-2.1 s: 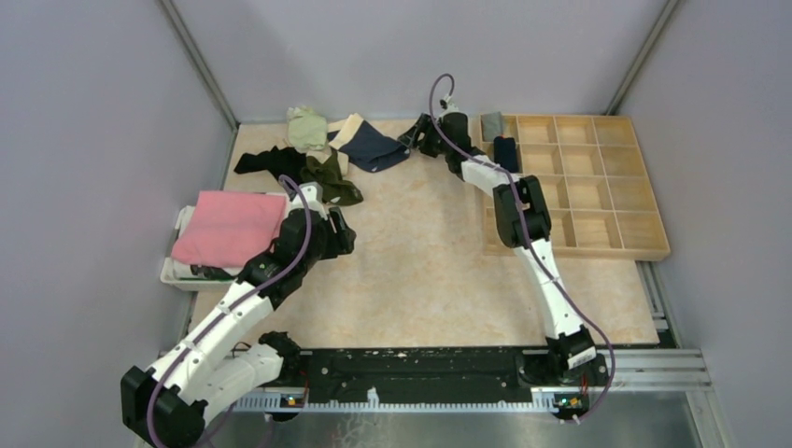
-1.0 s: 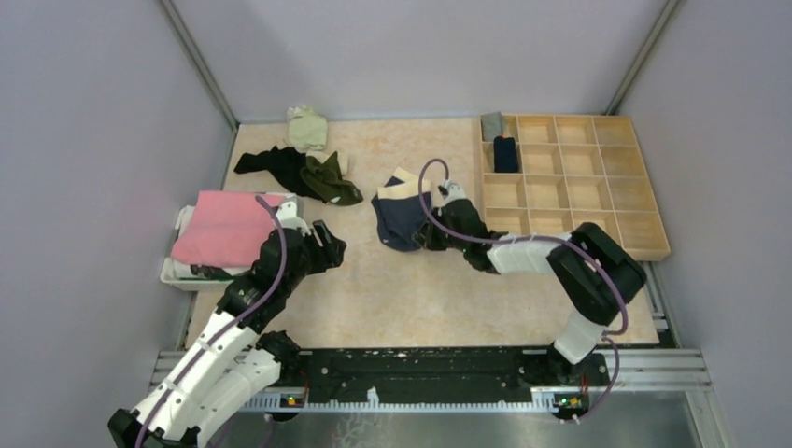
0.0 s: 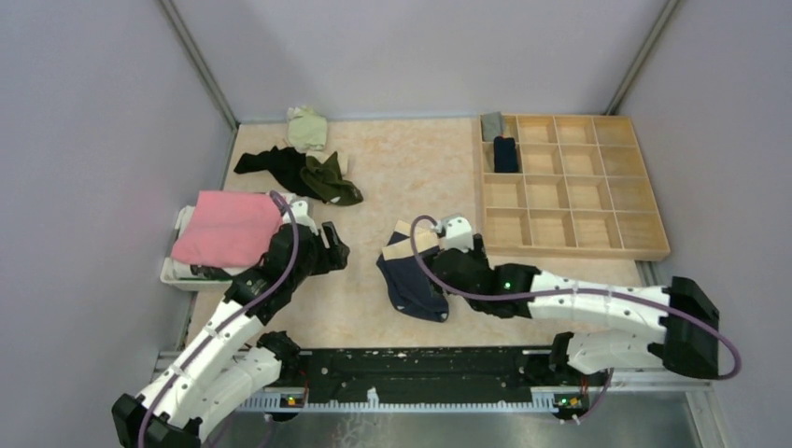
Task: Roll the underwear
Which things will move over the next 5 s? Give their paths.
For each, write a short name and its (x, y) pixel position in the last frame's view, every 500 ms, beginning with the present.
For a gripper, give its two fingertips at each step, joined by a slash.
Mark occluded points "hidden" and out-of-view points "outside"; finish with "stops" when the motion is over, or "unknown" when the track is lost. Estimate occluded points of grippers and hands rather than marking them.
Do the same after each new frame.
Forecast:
robot's left gripper: (321, 252)/(346, 248) (307, 252)/(333, 244) (308, 247)/(334, 241) (309, 246)/(335, 241) (309, 246)/(336, 241) (325, 245)/(349, 242) (370, 247)/(392, 248) (393, 215)/(411, 218) (399, 220)/(412, 223) (407, 223)/(416, 225) (408, 224)/(408, 224)
robot's right gripper: (434, 272)/(464, 260) (396, 256)/(417, 247) (372, 252)/(390, 246) (381, 254)/(395, 248) (390, 250)/(392, 249) (419, 251)/(419, 251) (463, 255)/(463, 255) (481, 250)/(482, 250) stops

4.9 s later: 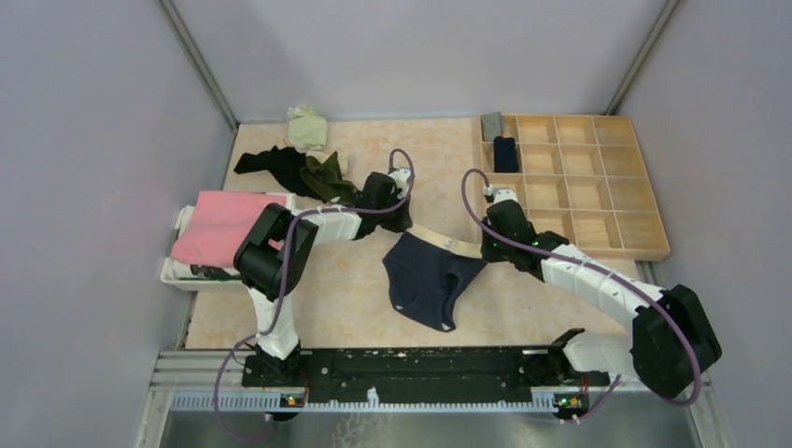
navy underwear with cream waistband: (429, 274) (426, 271) (412, 253) (411, 259) (410, 266) (410, 272) (410, 272) (410, 272) (407, 273) (402, 276) (397, 279)
robot's left gripper: (410, 224)/(410, 224) (389, 219)/(389, 219) (352, 216)/(352, 216) (330, 231)/(330, 231) (353, 249)/(353, 249) (359, 219)/(366, 218) (365, 227)/(379, 225) (396, 283)/(406, 284) (387, 299)/(398, 300) (367, 299)/(382, 298) (376, 288)/(393, 291)
robot's right gripper: (484, 249)/(485, 249) (473, 235)/(474, 235) (472, 236)/(473, 236) (463, 260)/(463, 259) (457, 260)/(457, 260) (459, 237)/(466, 236) (459, 238)/(466, 236) (449, 258)/(453, 256) (454, 256)/(459, 255) (456, 251)/(469, 251) (453, 263)/(465, 266)

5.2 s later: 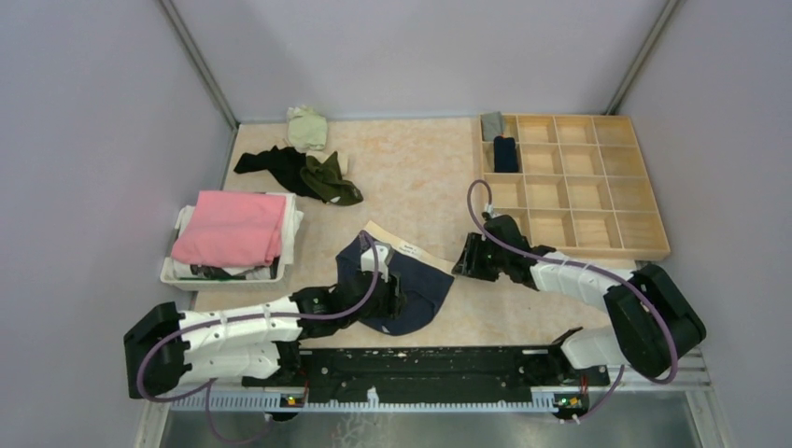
navy underwear with cream waistband: (395, 280) (395, 280) (395, 280) (395, 280) (395, 280) (397, 281) (409, 287) (425, 297) (424, 300) (418, 299) (416, 296)
robot's left gripper: (388, 293)/(405, 298) (413, 302)/(431, 310) (424, 312)/(442, 322) (432, 304)/(451, 313) (434, 308)/(446, 313) (440, 311)/(441, 311) (454, 314)/(454, 314) (474, 316)/(474, 316) (453, 296)/(453, 296) (416, 289)/(416, 289) (397, 288)/(397, 288)
robot's right gripper: (454, 270)/(466, 273) (455, 270)/(459, 271) (458, 270)/(459, 270) (459, 271)/(460, 271) (459, 271)/(460, 271) (460, 272)/(461, 273) (471, 272)/(471, 272) (491, 271)/(491, 271) (470, 257)/(471, 257) (444, 249)/(444, 249) (428, 246)/(428, 246)

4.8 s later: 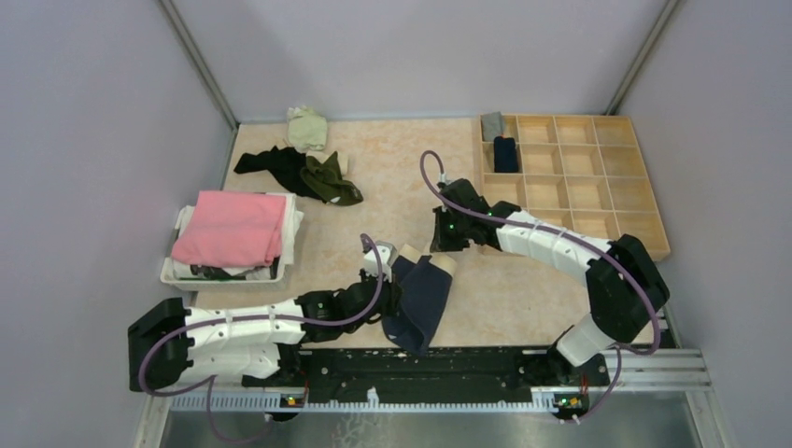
robot's left gripper: (402, 289)/(402, 289) (390, 285)/(390, 285) (379, 283)/(388, 284) (366, 279)/(384, 281) (415, 306)/(415, 306) (417, 320)/(417, 320) (410, 315)/(411, 315) (380, 263)/(393, 264) (371, 265)/(388, 266) (377, 268)/(389, 270) (387, 276)/(391, 277)
robot's right gripper: (433, 248)/(433, 248) (422, 245)/(422, 245) (414, 243)/(424, 242) (425, 229)/(438, 227) (433, 258)/(435, 257) (439, 265)/(440, 265) (444, 261)/(445, 261) (440, 254)/(445, 253) (438, 266)/(443, 265) (440, 273)/(445, 272) (440, 275)/(446, 274)

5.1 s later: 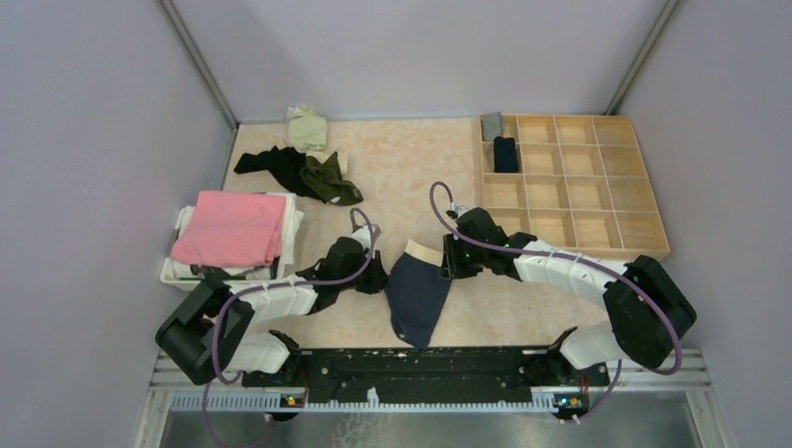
navy underwear with cream waistband: (418, 291) (433, 303) (433, 303) (432, 303) (434, 302) (434, 302) (434, 302) (434, 302) (434, 302) (434, 301) (423, 298)
robot's left gripper: (388, 280)/(390, 281) (402, 299)/(402, 299) (397, 299)/(402, 299) (395, 300)/(403, 301) (393, 302)/(404, 302) (392, 302)/(405, 302) (393, 301)/(406, 302) (396, 296)/(411, 296) (395, 292)/(410, 290) (405, 296)/(407, 296) (396, 293)/(396, 293)
robot's right gripper: (440, 275)/(446, 273) (427, 269)/(437, 267) (409, 275)/(420, 272) (404, 272)/(415, 269) (402, 259)/(417, 256) (402, 262)/(415, 259) (405, 262)/(415, 259) (412, 261)/(417, 259) stops

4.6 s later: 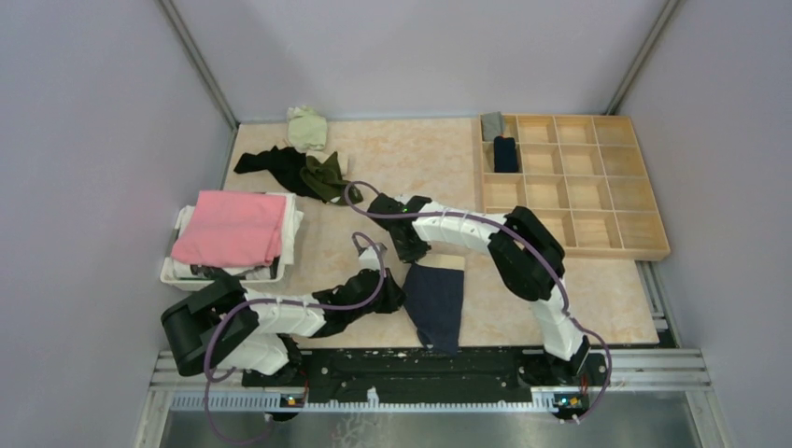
navy underwear with cream waistband: (434, 301) (419, 298) (413, 294) (410, 289) (408, 293) (410, 301) (414, 310) (421, 315) (427, 317) (433, 319) (432, 312)
robot's left gripper: (406, 296)/(406, 296) (389, 289)/(389, 289) (383, 277)/(383, 277) (390, 273)/(390, 273) (381, 265)/(381, 265) (392, 282)/(392, 282) (410, 302)/(410, 302) (418, 314)/(418, 314) (419, 315)/(419, 315) (419, 315)/(419, 315) (422, 308)/(422, 308)
robot's right gripper: (414, 260)/(416, 259) (414, 256)/(416, 255) (410, 242)/(412, 242) (420, 240)/(421, 240) (417, 236)/(418, 236) (426, 249)/(427, 249) (433, 258)/(434, 258) (437, 265)/(438, 266) (445, 269)/(446, 269) (460, 288)/(461, 288) (458, 269)/(459, 269)

